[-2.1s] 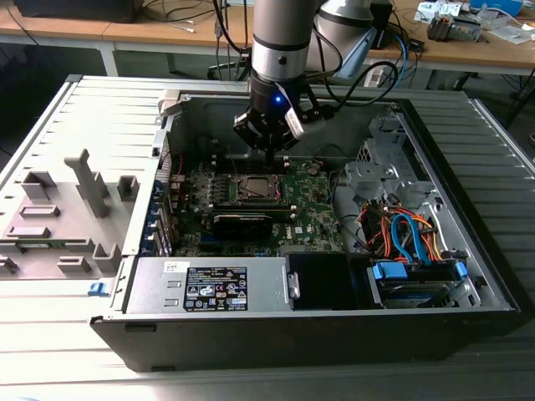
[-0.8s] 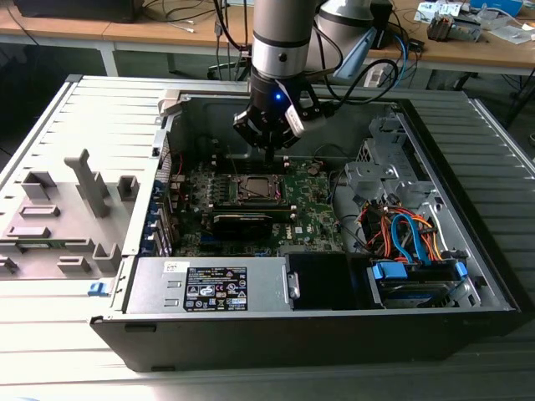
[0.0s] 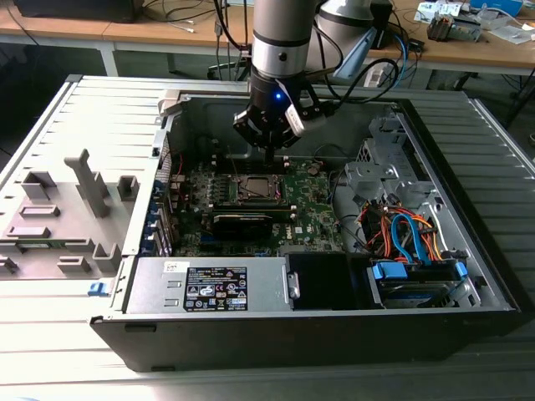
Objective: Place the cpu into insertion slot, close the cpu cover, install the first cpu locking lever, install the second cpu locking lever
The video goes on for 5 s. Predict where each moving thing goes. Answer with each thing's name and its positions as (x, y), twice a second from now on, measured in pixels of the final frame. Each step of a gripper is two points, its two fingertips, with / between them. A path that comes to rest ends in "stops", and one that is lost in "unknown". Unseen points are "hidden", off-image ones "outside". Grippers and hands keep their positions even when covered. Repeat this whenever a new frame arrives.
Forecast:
gripper: (269, 163)/(269, 163) (269, 163)/(268, 163) (267, 163)/(266, 163) (266, 163)/(265, 163) (265, 163)/(264, 163) (264, 163)/(264, 163) (262, 162)/(262, 162) stops

